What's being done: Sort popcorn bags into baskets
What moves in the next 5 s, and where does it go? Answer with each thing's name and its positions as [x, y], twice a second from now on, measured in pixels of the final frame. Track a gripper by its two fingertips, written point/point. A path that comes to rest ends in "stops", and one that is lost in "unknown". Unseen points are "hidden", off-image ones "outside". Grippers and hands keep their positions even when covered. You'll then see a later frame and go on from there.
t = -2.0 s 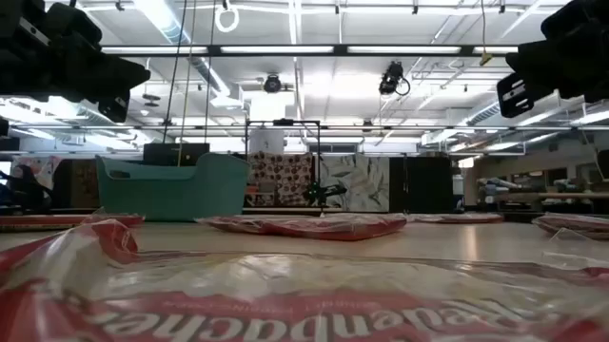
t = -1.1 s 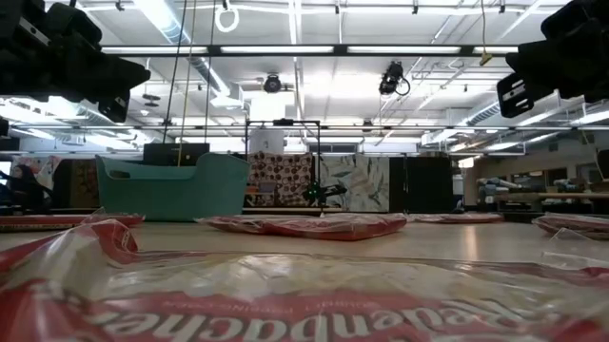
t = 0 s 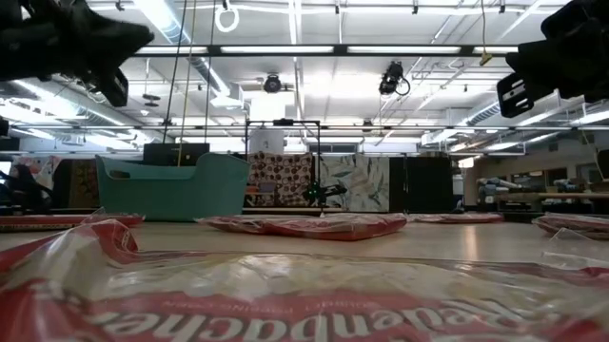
red popcorn bag: [65, 222] [65, 222] [65, 222] [65, 222] [62, 223] [57, 225] [71, 229] [70, 229] [66, 228] [57, 227] [47, 225]
robot's left gripper: [156, 36]/[153, 31] [166, 63]/[166, 57] [103, 111]/[107, 108] [59, 164]/[72, 166] [58, 211]/[59, 213] [94, 212]/[96, 203] [120, 188]/[99, 176] [136, 231]/[99, 226] [103, 228]/[75, 222] [71, 231]/[31, 220] [54, 238]/[35, 233]

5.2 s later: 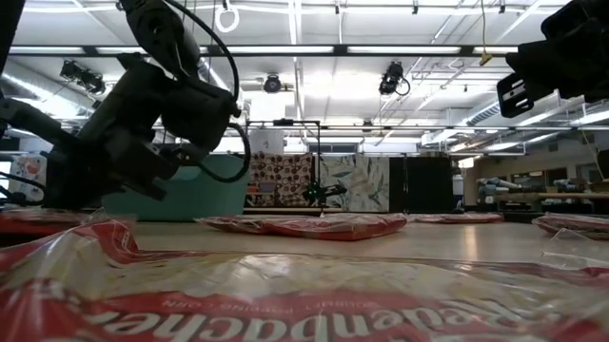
teal plastic basket: [173, 189] [173, 189] [173, 189] [173, 189] [170, 189] [165, 189] [164, 189] [162, 189] [161, 189] [182, 189] [218, 189]
red popcorn bag: [44, 224] [107, 164] [178, 121] [152, 154] [141, 177] [136, 181] [135, 182] [135, 184] [149, 181] [190, 178] [242, 179]
robot's left gripper: [40, 233]/[37, 233] [107, 134]/[107, 134] [162, 93]/[162, 93] [136, 140]/[136, 140] [130, 162]/[130, 163] [117, 163]/[118, 163] [115, 166]/[115, 167] [121, 171]/[121, 171] [133, 162]/[134, 162] [188, 167]/[188, 167] [245, 165]/[245, 165]
robot's right gripper: [518, 53]/[506, 61] [518, 53]/[506, 60] [518, 53]/[506, 61] [518, 53]/[506, 60] [517, 54]/[505, 61] [485, 63]/[479, 71] outside/[491, 3] outside/[489, 6] [480, 23]/[475, 32] [446, 78]/[446, 78] [365, 140]/[365, 140]

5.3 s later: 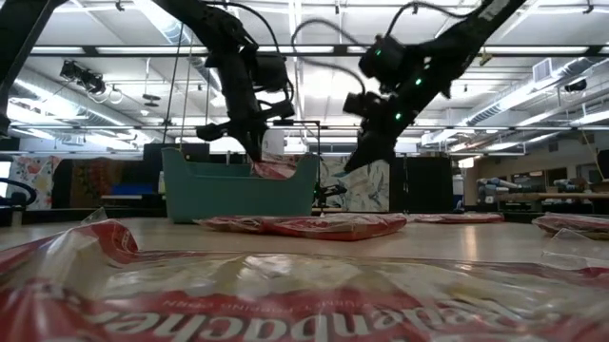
teal plastic basket: [240, 189] [225, 188] [233, 188] [242, 187] [243, 187] [236, 188] stops
red popcorn bag: [274, 180] [262, 187] [272, 183] [282, 179] [283, 184] [278, 187] [276, 188] [276, 188] [276, 188] hidden hidden
red popcorn bag: [259, 225] [256, 225] [256, 225] [256, 225] [256, 225] [256, 225] [256, 225] [261, 222] [177, 231] [122, 239] [127, 239]
red popcorn bag: [333, 227] [337, 227] [338, 227] [339, 227] [340, 227] [342, 227] [343, 227] [343, 227] [377, 230] [400, 233] [400, 233]
red popcorn bag: [303, 296] [303, 296] [303, 296] [303, 296] [303, 296] [303, 296] [303, 296] [303, 296] [294, 302] stops
robot's left gripper: [258, 163]/[259, 162] [250, 167]/[250, 167] [259, 160]/[259, 160] [282, 156]/[283, 156] [287, 156]/[290, 152] [274, 126]/[277, 120] [210, 114]/[209, 107] [185, 72]/[180, 56] outside outside [154, 126]/[142, 127]
robot's right gripper: [343, 172]/[343, 171] [291, 182]/[291, 182] [265, 195]/[265, 194] [286, 184]/[286, 183] [294, 189]/[294, 189] [294, 189]/[294, 189] [323, 162]/[323, 162] [288, 208]/[288, 208] [237, 173]/[238, 174] [283, 119]/[283, 119] [223, 66]/[224, 68]

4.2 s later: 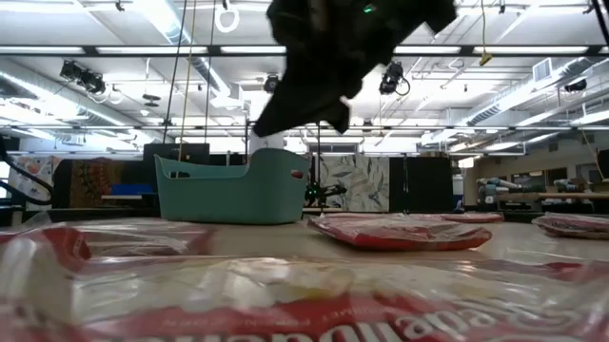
red popcorn bag: [119, 238] [124, 239] [128, 239] [133, 239] [141, 240] [141, 240] [135, 235] [119, 221] [103, 207] [162, 149] [206, 132]
robot's left gripper: outside [21, 61]/[5, 51] [168, 155]/[155, 163] [5, 240]/outside outside [14, 208]/outside [83, 242]/[67, 222] [61, 255]/[36, 248] [52, 198]/[50, 197] [187, 55]/[188, 55] [195, 120]/[195, 120]
robot's right gripper: [262, 135]/[262, 135] [283, 80]/[284, 80] [104, 93]/[105, 95] [202, 267]/[203, 267] [252, 133]/[253, 133] outside outside outside outside outside outside

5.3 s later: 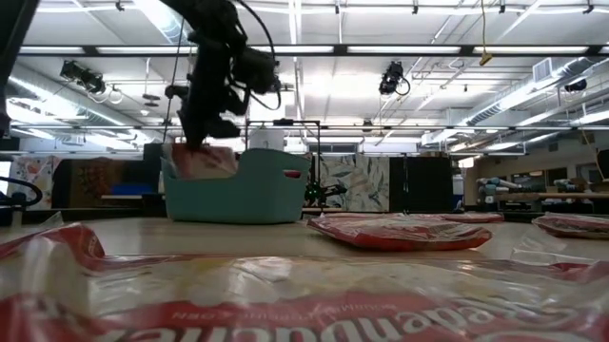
teal plastic basket: [237, 188] [224, 188] [208, 188] [201, 188] stops
red popcorn bag: [202, 169] [183, 166] [169, 178] [163, 183] stops
red popcorn bag: [400, 233] [400, 233] [400, 233] [400, 233] [400, 233] [400, 233] [400, 233] [363, 236] [326, 238] [310, 239] [309, 239]
robot's left gripper: [191, 150]/[192, 150] [169, 147]/[170, 148] [144, 163]/[146, 164] [138, 162]/[142, 166] [140, 139]/[145, 145] [199, 80]/[202, 77] [101, 23]/[95, 11] outside [133, 3]/outside [256, 111]/[240, 79] [286, 241]/[304, 229]
robot's right gripper: outside [418, 4]/[418, 5] [400, 34]/[400, 34] [388, 26]/[388, 26] [385, 24]/[386, 25] [403, 65]/[402, 66] [409, 182]/[408, 182] [335, 220]/[335, 220] [320, 28]/[320, 29] outside outside

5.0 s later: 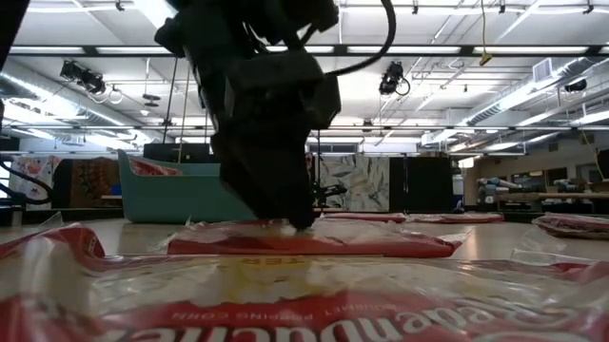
red popcorn bag: [163, 183] [163, 183] [163, 183] [160, 184] [156, 185] [152, 185] stops
red popcorn bag: [309, 239] [271, 170] [232, 100] [203, 95] [180, 134] [157, 173] [155, 179] stops
robot's left gripper: [286, 241]/[304, 229] [273, 264]/[281, 266] [234, 89]/[235, 89] [175, 103]/[176, 104] [157, 150]/[157, 151] [149, 160]/[151, 165] [151, 150]/[157, 160] [146, 93]/[158, 99] [165, 137]/[182, 137] [161, 191]/[180, 196] [169, 204]/[192, 206]
robot's right gripper: outside outside outside [389, 27]/[390, 27] [376, 50]/[376, 50] [413, 93]/[413, 94] [392, 107]/[392, 107] [368, 171]/[368, 168] [329, 148]/[333, 148] [343, 141]/[345, 142] [355, 147]/[356, 147]

